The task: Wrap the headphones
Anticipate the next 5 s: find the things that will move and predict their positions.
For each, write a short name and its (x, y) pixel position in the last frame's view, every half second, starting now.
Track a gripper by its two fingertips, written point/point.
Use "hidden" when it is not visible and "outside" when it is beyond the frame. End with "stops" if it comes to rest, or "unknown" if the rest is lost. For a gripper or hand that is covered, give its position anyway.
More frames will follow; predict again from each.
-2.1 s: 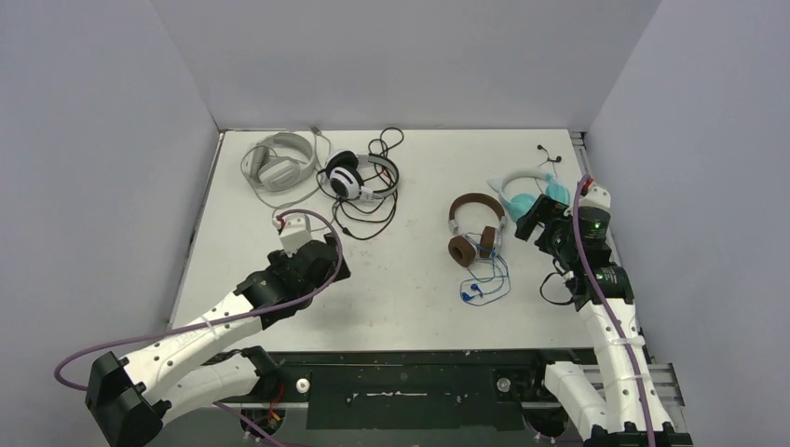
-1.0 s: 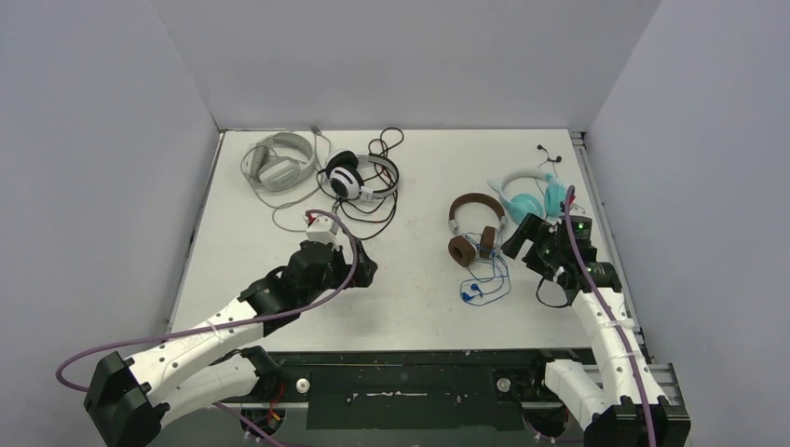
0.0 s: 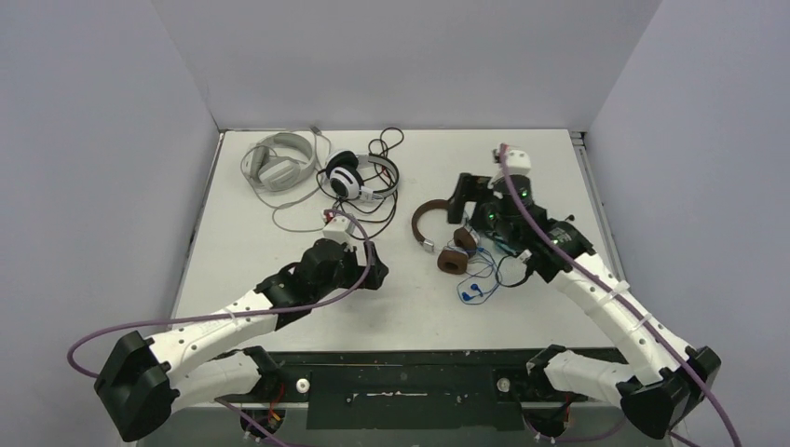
teal cat-ear headphones with black cable: (513, 222) (529, 235) (556, 257) (558, 260) (557, 262) (555, 262) (557, 261) (558, 261) (541, 263) (459, 249) (454, 248)
brown headphones: (446, 235) (446, 235) (446, 235) (433, 204) (411, 153) stops
blue wired earbuds: (479, 277) (479, 277) (479, 277) (468, 252) (446, 205) (441, 198) (441, 198) (441, 198) (440, 197) (434, 191) (434, 191)
black and white headphones: (362, 178) (362, 178) (362, 178) (360, 177) (353, 174) (346, 170) stops
robot's left gripper: (356, 265)/(387, 269) (421, 258)/(454, 267) (466, 255)/(489, 269) (467, 237)/(485, 245) (419, 180)/(443, 184) (504, 246)/(533, 264) (506, 239)/(535, 255) (512, 236)/(539, 252) (492, 241)/(505, 251) (399, 222)/(413, 229) (375, 226)/(400, 235)
robot's right gripper: (448, 203)/(487, 206) (574, 176)/(613, 203) (554, 193)/(592, 217) (546, 204)/(583, 226) (531, 221)/(568, 242) (565, 236)/(600, 267) (571, 240)/(605, 273) (569, 240)/(604, 273) (560, 240)/(594, 271) (506, 237)/(538, 256) (455, 254)/(489, 267)

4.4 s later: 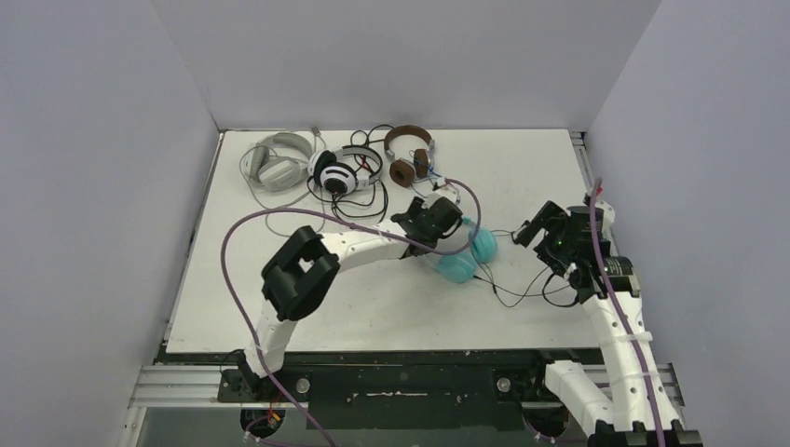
robot's left gripper: (410, 226)/(423, 233) (359, 218)/(384, 225) (431, 279)/(452, 301) (477, 279)/(493, 300) (486, 267)/(487, 268) (469, 258)/(470, 258) (457, 248)/(458, 249) (468, 278)/(469, 279) (438, 288)/(460, 318) (376, 242)/(412, 253) (366, 242)/(401, 254)
robot's right gripper: (519, 235)/(551, 258) (455, 257)/(489, 268) (461, 241)/(491, 266) (467, 227)/(493, 256) (473, 234)/(499, 263) (449, 277)/(477, 297) (449, 263)/(475, 276) (489, 243)/(526, 257) (513, 241)/(550, 262) (478, 249)/(515, 260) (465, 235)/(498, 234)

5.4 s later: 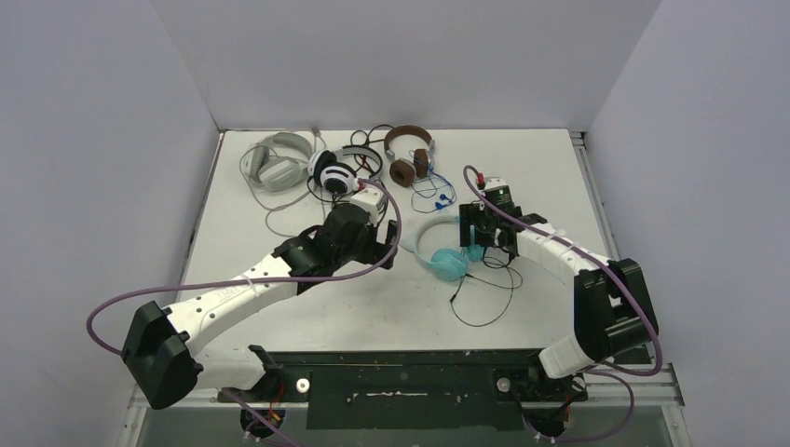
teal cat-ear headphones with black cable: (448, 247) (443, 246) (414, 249) (406, 249) (399, 253) (381, 240) (357, 217) (353, 206) (368, 239) (383, 249) (399, 260)
robot's left gripper: (361, 237)/(396, 249) (354, 238)/(389, 251) (352, 221)/(385, 234) (359, 225)/(385, 236) (366, 237)/(370, 239) (338, 222)/(342, 223) (311, 206)/(316, 207) (310, 194)/(315, 195) (328, 230)/(333, 231) (350, 231)/(353, 233) (370, 236)/(374, 239)
robot's right gripper: (462, 240)/(492, 237) (463, 238)/(480, 234) (434, 239)/(450, 228) (433, 239)/(450, 229) (423, 243)/(453, 222) (431, 259)/(462, 237) (424, 266)/(450, 238) (427, 250)/(433, 242) (424, 215)/(428, 210) (413, 229)/(418, 222) (416, 223)/(423, 215)

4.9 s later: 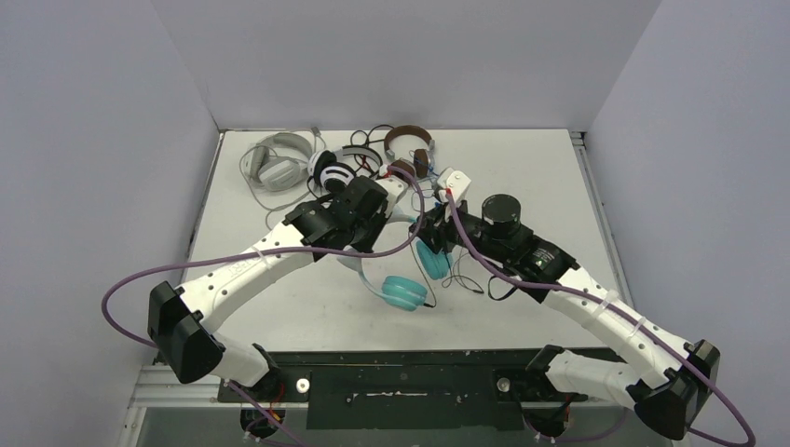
teal cat-ear headphones with black cable: (400, 259) (395, 262) (393, 260) (387, 252) (376, 219) (372, 199) (369, 204) (364, 205) (366, 196) (367, 192) (383, 222)
robot's left gripper: (368, 236)/(372, 238) (366, 236)/(370, 239) (364, 239)/(367, 242) (367, 243)/(370, 245) (347, 208)/(351, 209) (341, 190)/(345, 190) (338, 192)/(342, 192) (333, 199)/(337, 200) (334, 192)/(338, 192) (338, 185)/(341, 185) (356, 210)/(360, 212)
robot's right gripper: (410, 226)/(417, 218) (426, 221)/(436, 213) (429, 219)/(441, 209) (459, 213)/(481, 202) (446, 257)/(472, 242) (425, 269)/(445, 249) (432, 247)/(434, 245) (430, 250)/(455, 230) (416, 265)/(438, 242) (422, 247)/(424, 245) (462, 199)/(465, 198)

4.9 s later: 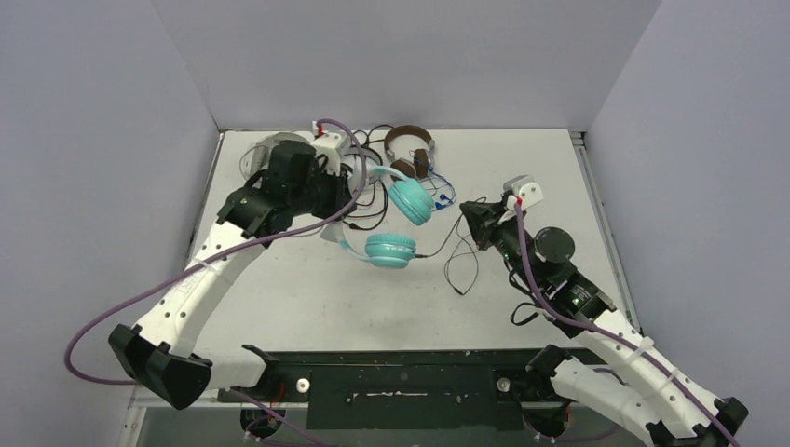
teal cat-ear headphones with black cable: (380, 217) (402, 255) (421, 262) (431, 268) (415, 244) (414, 234) (414, 225) (413, 222) (413, 220) (403, 197) (389, 169)
robot's left gripper: (352, 205)/(356, 206) (372, 233)/(375, 236) (390, 238)/(394, 241) (407, 244)/(410, 247) (400, 229)/(402, 231) (400, 215)/(403, 217) (398, 206)/(401, 207) (397, 204)/(400, 206) (397, 204)/(400, 205) (391, 195)/(394, 196) (357, 169)/(361, 168)
robot's right gripper: (462, 203)/(464, 202) (447, 201)/(449, 199) (439, 209)/(442, 207) (452, 207)/(455, 205) (449, 227)/(453, 224) (422, 236)/(436, 220) (419, 248)/(436, 225) (438, 252)/(467, 229) (410, 265)/(428, 238) (400, 236)/(402, 233) (394, 271)/(395, 269)

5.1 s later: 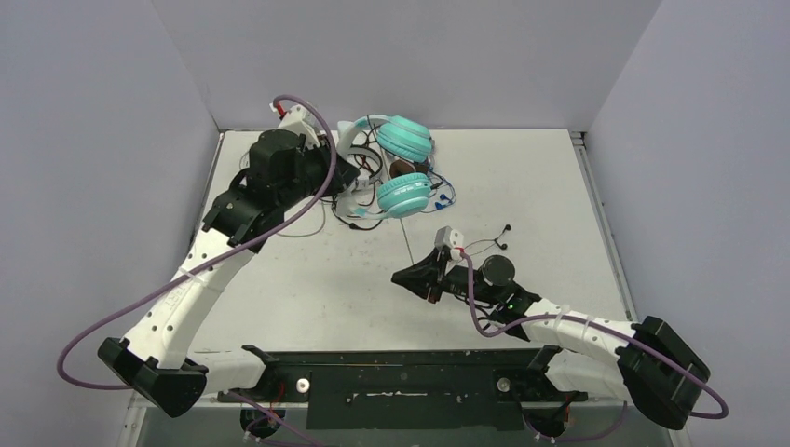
teal cat-ear headphones with black cable: (386, 167) (390, 199) (393, 231) (393, 260) (393, 270) (410, 263) (428, 231) (435, 207) (438, 194) (438, 189) (438, 186)
robot's left gripper: (353, 170)/(357, 170) (333, 193)/(337, 192) (345, 211)/(349, 212) (360, 235)/(363, 238) (366, 243)/(369, 246) (384, 240)/(387, 243) (405, 214)/(409, 216) (407, 196)/(411, 197) (413, 185)/(416, 186) stops
robot's right gripper: (391, 278)/(392, 275) (381, 303)/(382, 300) (389, 260)/(390, 258) (413, 257)/(414, 256) (433, 241)/(435, 239) (437, 241)/(442, 237) (430, 237)/(436, 230) (424, 248)/(437, 227) (425, 238)/(445, 216) (417, 248)/(432, 221) (419, 236)/(422, 230)

